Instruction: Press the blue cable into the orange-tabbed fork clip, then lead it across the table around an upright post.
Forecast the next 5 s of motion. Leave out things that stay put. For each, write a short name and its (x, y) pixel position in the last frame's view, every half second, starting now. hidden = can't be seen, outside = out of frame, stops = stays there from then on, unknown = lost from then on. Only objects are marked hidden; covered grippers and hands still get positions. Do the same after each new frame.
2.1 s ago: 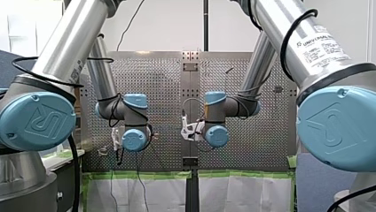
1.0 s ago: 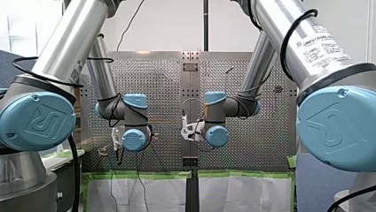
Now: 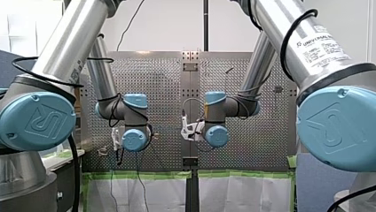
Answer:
robot's left gripper: (148, 129) (148, 129) (148, 129) (148, 129) (147, 130) (145, 137) (145, 137) (145, 137) (147, 135) (147, 124) (149, 123)
robot's right gripper: (202, 125) (202, 125) (202, 125) (202, 125) (202, 125) (197, 139) (197, 140) (197, 140) (194, 128) (193, 109) (189, 109)

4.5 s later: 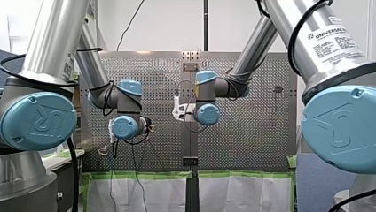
blue cable: (136, 163) (138, 164) (139, 166) (137, 171) (135, 174) (133, 175) (131, 176) (131, 175) (130, 174) stops
robot's left gripper: (147, 124) (149, 123) (149, 129) (143, 138) (136, 146) (138, 145) (133, 145) (132, 144) (132, 142) (132, 139) (131, 138)
robot's right gripper: (193, 109) (189, 109) (189, 121) (189, 130) (187, 142) (187, 157) (187, 164) (186, 158) (189, 155) (190, 141) (192, 140)

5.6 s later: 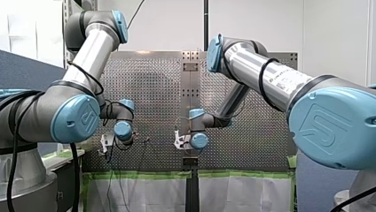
blue cable: (128, 172) (130, 173) (135, 172) stops
robot's left gripper: (129, 140) (132, 148) (135, 145) (138, 144) (139, 144) (139, 144) (141, 143) (144, 143) (149, 139) stops

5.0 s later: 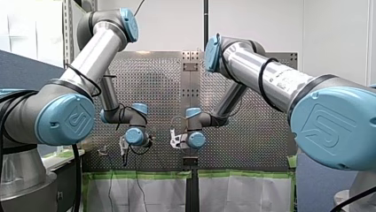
blue cable: (137, 172) (137, 172) (137, 172) (137, 172) (137, 172) (138, 172) (140, 171) (142, 170) (141, 166) (141, 163) (141, 159)
robot's left gripper: (149, 141) (156, 142) (159, 139) (157, 142) (156, 140) (154, 140) (154, 140) (154, 138) (157, 124) (158, 115) (157, 104)
robot's right gripper: (187, 139) (186, 139) (186, 138) (187, 138) (187, 138) (187, 138) (187, 139) (189, 127) (190, 113) (190, 97) (192, 89)

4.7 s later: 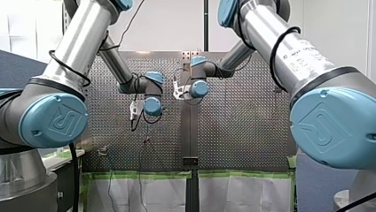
blue cable: (141, 161) (141, 158) (143, 155) (146, 152) (143, 149) (147, 147) (146, 146) (149, 145) (152, 143) stops
robot's left gripper: (157, 110) (158, 101) (159, 92) (162, 82) (167, 73) (173, 62) (180, 60) (187, 56) (197, 58) (204, 57) (211, 61)
robot's right gripper: (191, 93) (192, 86) (194, 72) (198, 66) (202, 59) (206, 55) (212, 52) (218, 51) (224, 51) (232, 53) (239, 54)

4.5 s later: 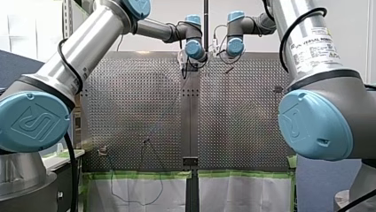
blue cable: (153, 143) (154, 142) (155, 142) (156, 142) (155, 142) (155, 143) (156, 142) (158, 140) (160, 139) (162, 134) (167, 128)
robot's left gripper: (204, 57) (211, 61) (214, 64) (214, 67) (213, 73) (212, 73) (213, 82) (211, 83) stops
robot's right gripper: (232, 53) (239, 54) (245, 57) (247, 60) (247, 63) (247, 66) (250, 70) (251, 76) (254, 91) (259, 108) (268, 124)

